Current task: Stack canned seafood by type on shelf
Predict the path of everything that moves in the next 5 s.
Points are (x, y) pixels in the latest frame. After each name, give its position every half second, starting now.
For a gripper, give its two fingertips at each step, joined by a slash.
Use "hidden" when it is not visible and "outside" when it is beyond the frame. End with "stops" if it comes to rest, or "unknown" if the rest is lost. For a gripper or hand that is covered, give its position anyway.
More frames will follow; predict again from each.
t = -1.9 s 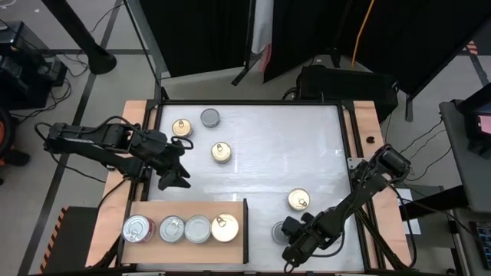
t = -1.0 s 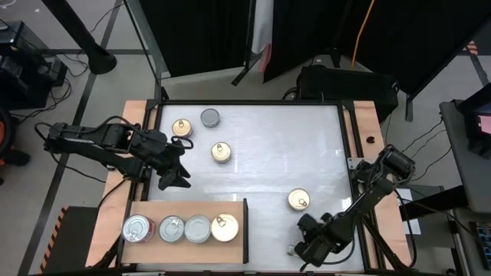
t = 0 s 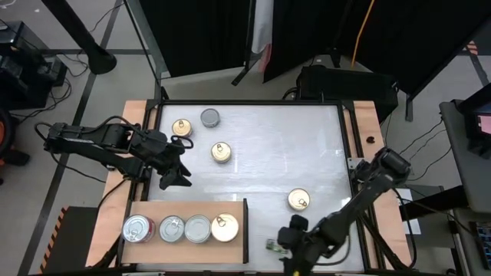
silver can with green and pink label: (278, 246) (281, 236) (263, 201) (217, 190) (199, 211) (196, 215) (196, 211) (195, 202) (193, 201) (187, 215) (190, 225)
robot's left gripper: (191, 175)/(191, 185) (191, 176)/(191, 185) (204, 168)/(197, 176) (191, 145)/(183, 154) (181, 136)/(177, 144) (179, 176)/(167, 187) (181, 190)/(168, 210) (191, 191)/(179, 220) (194, 194)/(191, 206) (185, 198)/(182, 208) (193, 218)/(189, 226)
robot's right gripper: (280, 260)/(284, 238) (278, 242)/(279, 235) (285, 209)/(286, 201) (215, 192)/(215, 182) (202, 209)/(199, 203) (202, 217)/(199, 210) (200, 213)/(199, 204) (198, 201)/(199, 192) (197, 199)/(198, 189) (252, 207)/(259, 192) (278, 122)/(291, 114)

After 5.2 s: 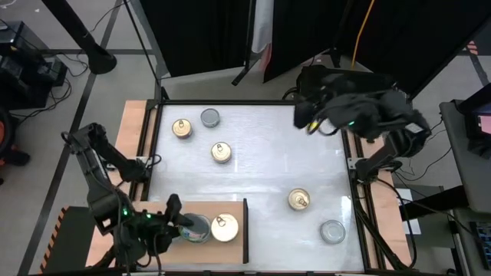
robot's left gripper: (194, 224)/(189, 232) (190, 225)/(184, 234) (194, 217)/(183, 233) (159, 195)/(151, 218) (153, 135)/(152, 152) (145, 109)/(147, 123) (149, 111)/(153, 119) (155, 115)/(158, 120) (164, 125)/(167, 130) (170, 135)/(173, 141) (171, 136)/(174, 142)
robot's right gripper: (293, 96)/(305, 90) (281, 100)/(292, 94) (259, 109)/(269, 102) (270, 111)/(276, 103) (299, 125)/(302, 123) (253, 121)/(253, 121) (281, 149)/(281, 149) (299, 189)/(299, 189) (308, 203)/(308, 203) (313, 202)/(313, 202) (314, 201)/(314, 201)

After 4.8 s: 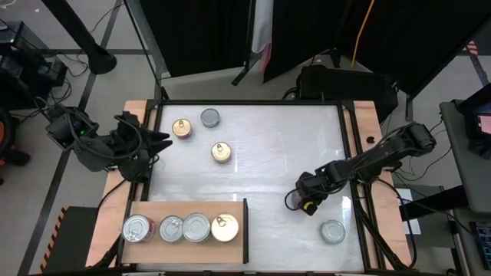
gold-lidded can with colourful label: (300, 199) (302, 195) (303, 195) (304, 194) hidden (249, 201) (230, 208) (224, 212) (225, 224) stops
robot's left gripper: (171, 136)/(174, 142) (172, 139)/(174, 145) (173, 135)/(176, 142) (176, 139)/(179, 146) (177, 142)/(178, 149) stops
robot's right gripper: (312, 202)/(312, 202) (319, 193)/(319, 193) (299, 191)/(311, 186) (294, 197)/(312, 188) (297, 191)/(305, 186) (262, 206)/(264, 195) (235, 220)/(233, 204) (231, 213)/(228, 204) (234, 234)/(228, 228) (233, 234)/(225, 225) (231, 247)/(219, 228)

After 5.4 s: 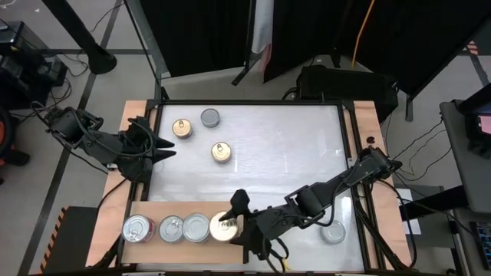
silver can with green label: (332, 232) (332, 232) hidden hidden hidden hidden hidden hidden (311, 205) (314, 204) (315, 203)
robot's left gripper: (176, 145)/(177, 153) (175, 145)/(177, 152) (179, 130)/(183, 136) (180, 130)/(184, 137) (181, 132)/(184, 139) (181, 133)/(184, 138) (181, 133)/(184, 138) (181, 136)/(184, 142) stops
robot's right gripper: (229, 241)/(219, 220) (241, 209)/(241, 183) (314, 228)/(323, 219) (328, 244)/(329, 244) (330, 241)/(330, 241) (318, 235)/(318, 235) (303, 218)/(303, 218) (308, 221)/(308, 221) (305, 226)/(305, 226) (313, 216)/(313, 216) (316, 215)/(316, 215)

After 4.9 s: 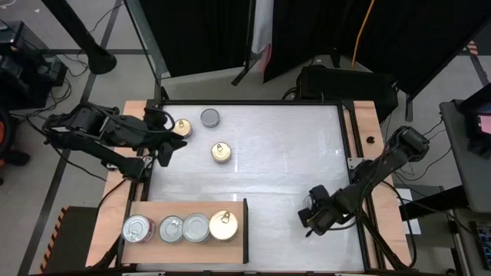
silver can with green label: (315, 203) (315, 203) (316, 204) (321, 207) (325, 207) (328, 206) hidden hidden (294, 213) (255, 175) (238, 161)
robot's left gripper: (184, 138)/(188, 143) (184, 137)/(188, 143) (184, 137)/(188, 142) (184, 136)/(187, 141) (184, 135)/(188, 141) (184, 133)/(188, 138) (184, 132)/(187, 137) (183, 132)/(187, 137) (194, 139)/(196, 146) (221, 146)/(218, 167) (228, 153)/(225, 173)
robot's right gripper: (316, 212)/(316, 212) (318, 212)/(318, 212) (317, 216)/(317, 216) (318, 223)/(318, 223) (322, 237)/(323, 236) (335, 207)/(328, 191) (339, 206)/(328, 194) (330, 210)/(325, 204) (309, 219)/(306, 212) (265, 172)/(263, 164) (242, 162)/(242, 154)

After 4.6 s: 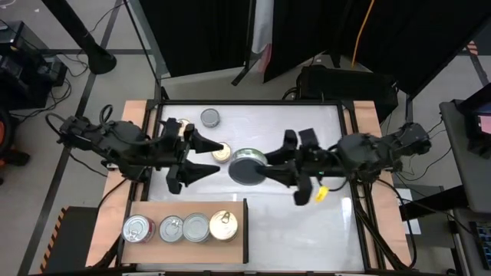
silver can with green label: (248, 166) (235, 160) (219, 163) (182, 207) (186, 224) (193, 227) stops
robot's left gripper: (224, 147)/(220, 168) (227, 154)/(225, 172) (223, 159)/(220, 168) (166, 195)/(161, 201) (183, 221)/(180, 229) (189, 223)/(187, 230) (192, 215)/(190, 226) (189, 188)/(188, 200) (200, 114)/(203, 118) (205, 118)/(205, 118) (207, 116)/(207, 116)
robot's right gripper: (258, 169)/(257, 161) (241, 160)/(241, 152) (242, 165)/(241, 153) (271, 166)/(264, 150) (263, 171)/(258, 155) (262, 171)/(258, 156) (262, 171)/(258, 156) (258, 162)/(258, 150) (256, 134)/(263, 125) (261, 114)/(269, 107) (269, 103)/(276, 95)

